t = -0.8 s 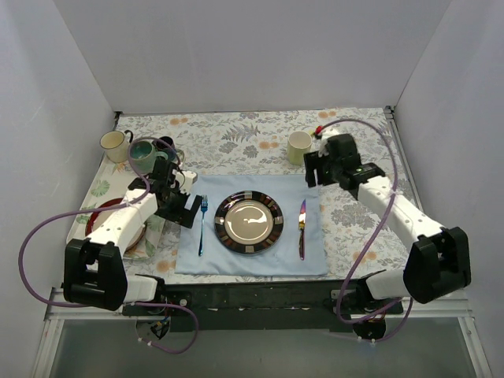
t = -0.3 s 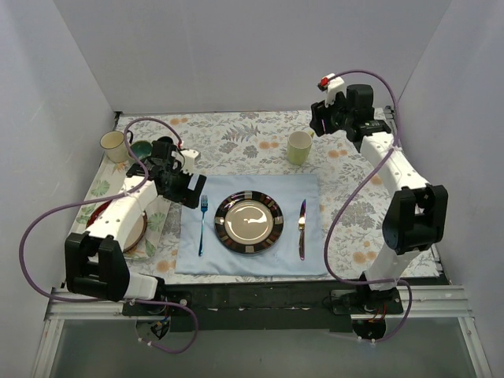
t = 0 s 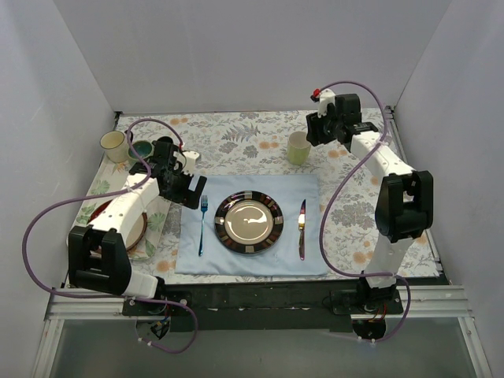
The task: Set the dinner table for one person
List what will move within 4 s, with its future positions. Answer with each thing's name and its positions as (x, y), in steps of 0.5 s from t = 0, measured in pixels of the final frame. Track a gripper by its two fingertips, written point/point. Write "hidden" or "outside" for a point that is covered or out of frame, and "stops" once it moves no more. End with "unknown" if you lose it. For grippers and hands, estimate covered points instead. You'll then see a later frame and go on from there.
pale green mug: (299, 148) (299, 148) (298, 147) (300, 144) (303, 152) (303, 178) stops
robot's left gripper: (173, 197)/(198, 206) (172, 198)/(197, 208) (172, 201)/(196, 210) (172, 202)/(196, 211) (170, 198)/(195, 208) (169, 200)/(194, 210) (169, 202)/(194, 212) (164, 196)/(191, 205) (135, 178)/(165, 176)
robot's right gripper: (307, 138)/(318, 133) (298, 131)/(306, 122) (298, 136)/(303, 128) (304, 134)/(304, 133) (309, 140)/(309, 140) (309, 167)/(309, 167) (307, 168)/(312, 166) (307, 141)/(332, 132) (369, 179)/(398, 186)

